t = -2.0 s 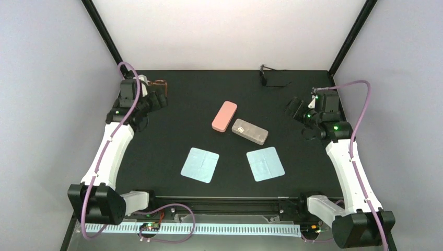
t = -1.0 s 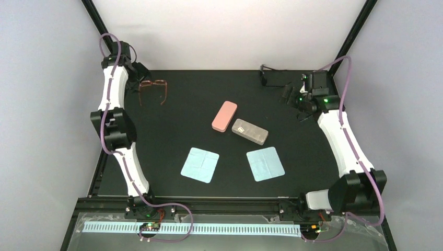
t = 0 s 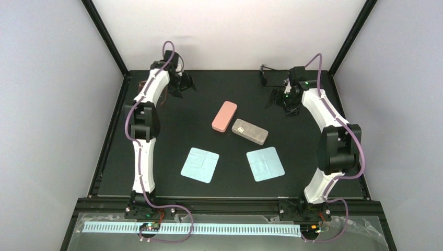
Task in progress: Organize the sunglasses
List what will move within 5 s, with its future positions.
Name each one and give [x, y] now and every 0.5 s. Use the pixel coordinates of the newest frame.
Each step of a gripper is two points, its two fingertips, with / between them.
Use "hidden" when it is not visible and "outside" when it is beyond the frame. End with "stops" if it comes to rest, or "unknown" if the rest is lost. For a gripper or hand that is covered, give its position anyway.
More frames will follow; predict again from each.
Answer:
pink glasses case: [224, 116] [224, 116] [224, 116] [224, 116] [225, 116] [229, 107] [235, 102] [242, 98] [245, 87] [246, 81] [245, 81]
robot's left gripper: [183, 92]/[195, 87] [208, 104]/[226, 105] [211, 114]/[228, 117] [214, 118]/[231, 121] [218, 119]/[229, 122] [220, 110]/[232, 112] [231, 110]/[241, 109] [236, 109]/[243, 106] [241, 98]/[246, 94] [242, 92]/[246, 88] [242, 93]/[245, 88]
robot's right gripper: [267, 103]/[285, 110] [268, 121]/[286, 127] [270, 132]/[289, 138] [272, 136]/[291, 142] [272, 138]/[291, 144] [269, 130]/[286, 138] [268, 109]/[275, 118] [265, 96]/[268, 100] [254, 88]/[252, 90] [253, 77]/[248, 82] [251, 73]/[246, 77]

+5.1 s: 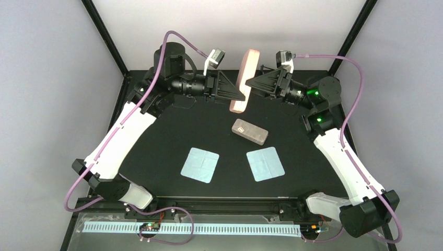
pink glasses case: [244, 81] [244, 88] [243, 93] [243, 96] [242, 102] [239, 106] [235, 109] [231, 110] [231, 108] [233, 112] [234, 122]
robot's left gripper: [241, 93]/[244, 89] [234, 98]/[241, 93] [232, 99]/[241, 96] [230, 99]/[240, 98] [226, 89]/[238, 87] [230, 89]/[240, 88] [221, 97]/[230, 96] [219, 102]/[227, 102] [218, 108]/[226, 107] [216, 108]/[223, 107] [206, 101]/[217, 106]
robot's right gripper: [250, 74]/[246, 78] [248, 81]/[246, 84] [247, 86]/[245, 89] [246, 89]/[246, 93] [244, 96]/[244, 99] [242, 100]/[243, 102] [241, 100]/[242, 103] [241, 97]/[242, 101] [242, 96]/[243, 99] [241, 99]/[245, 102] [238, 108]/[243, 112]

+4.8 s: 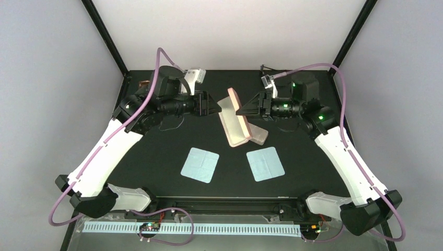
pink glasses case: [235, 119] [233, 129] [231, 134] [231, 136] [230, 138] [226, 145] [224, 140] [223, 128] [218, 128] [223, 123] [222, 121]
robot's left gripper: [210, 99]/[220, 101] [205, 104]/[214, 114] [215, 104]/[219, 111] [218, 108]/[221, 113] [220, 113]/[220, 113] [213, 121]/[213, 121] [205, 125]/[205, 125] [202, 120]/[202, 120] [198, 124]/[198, 124] [205, 124]/[205, 124] [205, 120]/[205, 120]
robot's right gripper: [238, 105]/[243, 109] [237, 114]/[240, 118] [235, 119]/[238, 122] [235, 119]/[237, 123] [235, 120]/[237, 124] [234, 114]/[241, 120] [246, 115]/[259, 121] [259, 125]/[274, 131] [276, 130]/[295, 137] [289, 132]/[311, 139] [292, 131]/[314, 138]

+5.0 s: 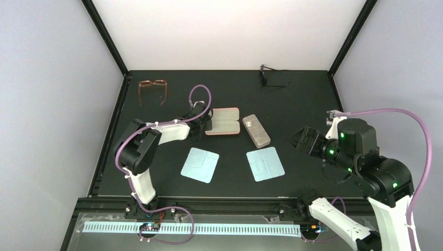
robot's left gripper: [205, 121]/[205, 121] [199, 120]/[209, 120] [186, 115]/[206, 113] [175, 157]/[186, 154] [177, 169]/[184, 168] [183, 166]/[186, 166] [185, 168]/[185, 168] [186, 176]/[186, 176] [188, 178]/[188, 178] stops
robot's right gripper: [292, 131]/[314, 138] [286, 134]/[307, 140] [276, 135]/[297, 142] [265, 133]/[284, 141] [263, 138]/[281, 146] [261, 137]/[279, 145] [250, 143]/[267, 151] [225, 162]/[240, 167] [214, 177]/[226, 182] [215, 176]/[221, 179] [214, 174]/[218, 177]

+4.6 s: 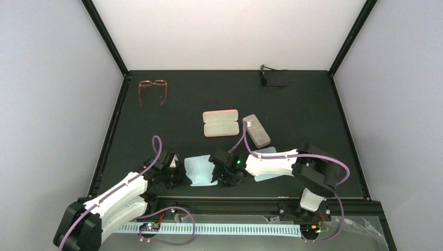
robot's left gripper: [189, 178]/[189, 178] [189, 179]/[189, 179] [188, 180]/[188, 180] [187, 183]/[187, 183] [188, 178]/[188, 178] [189, 174]/[189, 174] [189, 169]/[189, 169] [189, 165]/[189, 165] [189, 162]/[189, 162] [188, 158]/[190, 157] [183, 152]/[190, 149]
robot's right gripper: [215, 176]/[221, 179] [214, 174]/[217, 176] [215, 174]/[215, 174] [216, 173]/[216, 173] [216, 169]/[216, 169] [217, 166]/[217, 166] [216, 161]/[216, 161] [216, 157]/[216, 157] [214, 154]/[215, 154] [214, 150]/[216, 151] [212, 142]/[214, 143]

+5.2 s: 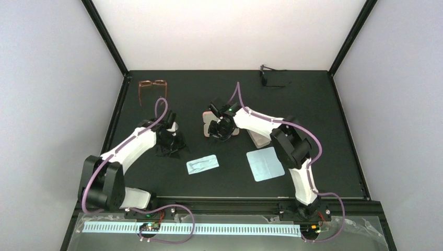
light blue cleaning cloth: [203, 164] [203, 164] [203, 164] [203, 164] [203, 164] [203, 164] [206, 164] [217, 164] [225, 164] stops
robot's left gripper: [180, 152]/[188, 148] [176, 157]/[186, 154] [174, 155]/[183, 153] [170, 147]/[182, 146] [169, 147]/[182, 146] [170, 147]/[183, 146] [171, 147]/[183, 146] [184, 150]/[195, 153] [207, 160]/[214, 169] [219, 169]/[224, 178] [218, 170]/[223, 177]
robot's right gripper: [212, 139]/[215, 140] [222, 150]/[233, 154] [221, 159]/[232, 164] [220, 159]/[228, 165] [218, 160]/[222, 163] [219, 160]/[220, 161] [220, 160]/[220, 160] [234, 159]/[234, 159] [241, 155]/[241, 155] stops

